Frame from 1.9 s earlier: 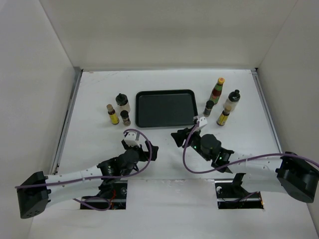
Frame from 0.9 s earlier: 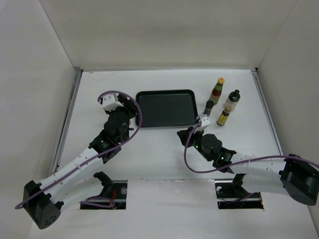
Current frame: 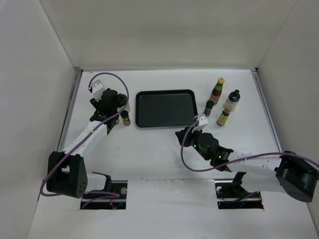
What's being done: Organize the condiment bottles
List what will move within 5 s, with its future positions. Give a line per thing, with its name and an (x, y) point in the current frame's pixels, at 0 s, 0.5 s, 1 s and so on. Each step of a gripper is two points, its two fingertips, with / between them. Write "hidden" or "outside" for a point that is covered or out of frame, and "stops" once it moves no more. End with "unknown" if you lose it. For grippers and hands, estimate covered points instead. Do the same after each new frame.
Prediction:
yellow-label small bottle: (113, 115) hidden (127, 84) hidden hidden hidden hidden (146, 93) stops
robot's left gripper: (104, 105)/(112, 101) (107, 108)/(112, 106) (102, 97)/(108, 94) (142, 75)/(147, 74) (143, 82)/(148, 81) (143, 83)/(148, 82) (138, 85)/(151, 84) (127, 94)/(137, 91) (118, 117)/(131, 114) (118, 117)/(129, 114) (121, 112)/(128, 110)
robot's right gripper: (176, 132)/(180, 131) (176, 132)/(180, 131) (176, 132)/(181, 131) (176, 131)/(183, 129) (176, 130)/(183, 128) (176, 130)/(184, 128) (176, 130)/(184, 128) (181, 127)/(185, 126) (179, 130)/(186, 128) stops

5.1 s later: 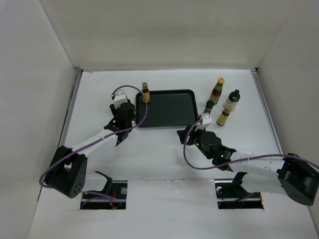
white shaker with black lid: hidden (123, 103) (123, 103) (123, 103) (123, 103) (123, 103) hidden hidden hidden (140, 102) hidden
robot's left gripper: (121, 111)/(128, 109) (151, 91)/(159, 91) (158, 87)/(165, 86) (155, 89)/(162, 89) (153, 90)/(164, 89) (153, 83)/(168, 82) (115, 96)/(130, 91) (115, 97)/(128, 93) (117, 99)/(127, 96) (129, 97)/(140, 94) (140, 108)/(150, 106)
robot's right gripper: (177, 131)/(185, 129) (178, 129)/(186, 128) (178, 128)/(187, 127) (179, 128)/(187, 127) (179, 128)/(187, 126) (179, 128)/(187, 126) (179, 128)/(187, 126) (179, 129)/(187, 127) (179, 129)/(187, 127) (179, 128)/(187, 127) (187, 122)/(198, 122)

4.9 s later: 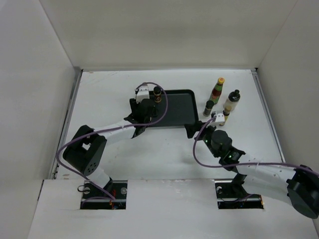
black-capped spice jar: (208, 109) (208, 109) (208, 109) (208, 109) (204, 100) (175, 92) (169, 93) stops
red sauce bottle with yellow cap: (217, 91) (217, 91) (217, 91) hidden (217, 91) (217, 91) (217, 91) hidden (217, 91) (215, 89) (210, 87)
robot's left gripper: (139, 107)/(150, 106) (136, 110)/(153, 108) (128, 120)/(145, 116) (123, 122)/(139, 117) (124, 123)/(139, 117) (124, 124)/(139, 118) (125, 125)/(140, 119) (125, 125)/(140, 119) (126, 126)/(141, 120) stops
robot's right gripper: (185, 124)/(196, 123) (196, 107)/(209, 109) (207, 99)/(221, 103) (204, 101)/(215, 103) (206, 99)/(214, 100) (171, 85)/(178, 86) (165, 90)/(174, 90) (177, 79)/(190, 81) (215, 74)/(229, 78) (218, 81)/(225, 82) (211, 75)/(218, 76)

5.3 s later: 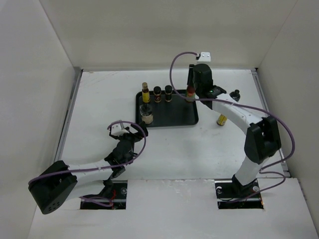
red sauce bottle with yellow cap: (192, 89) (180, 88) stops
yellow-label small bottle: (224, 116) (224, 116) (224, 116) (224, 116) (224, 116) (224, 115) (218, 108) (196, 90) (191, 91) (189, 93) (189, 93)
robot's right gripper: (192, 75)/(198, 75) (179, 78)/(185, 78) (176, 75)/(185, 75) (200, 78)/(212, 80) (224, 103)/(236, 108) (225, 107)/(231, 109) (220, 97)/(225, 99) (196, 83)/(201, 84) (190, 85)/(196, 85) (186, 84)/(193, 84) (200, 83)/(213, 86)

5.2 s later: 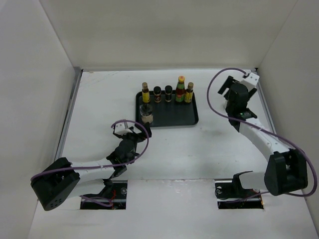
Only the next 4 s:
white shaker with black lid: (232, 101) (231, 100) (224, 100) (195, 109) (189, 111) stops
robot's left gripper: (132, 126)/(148, 122) (132, 126)/(148, 122) (132, 126)/(148, 122) (130, 125)/(146, 120) (130, 124)/(145, 119) (127, 122)/(143, 117) (112, 129)/(128, 120) (112, 134)/(127, 125) unknown
robot's right gripper: (226, 85)/(240, 92) (228, 95)/(242, 101) (225, 98)/(235, 102) (191, 104)/(202, 104) (182, 107)/(195, 107) (195, 99)/(210, 102) (212, 106)/(224, 115) (215, 106)/(226, 115) unknown

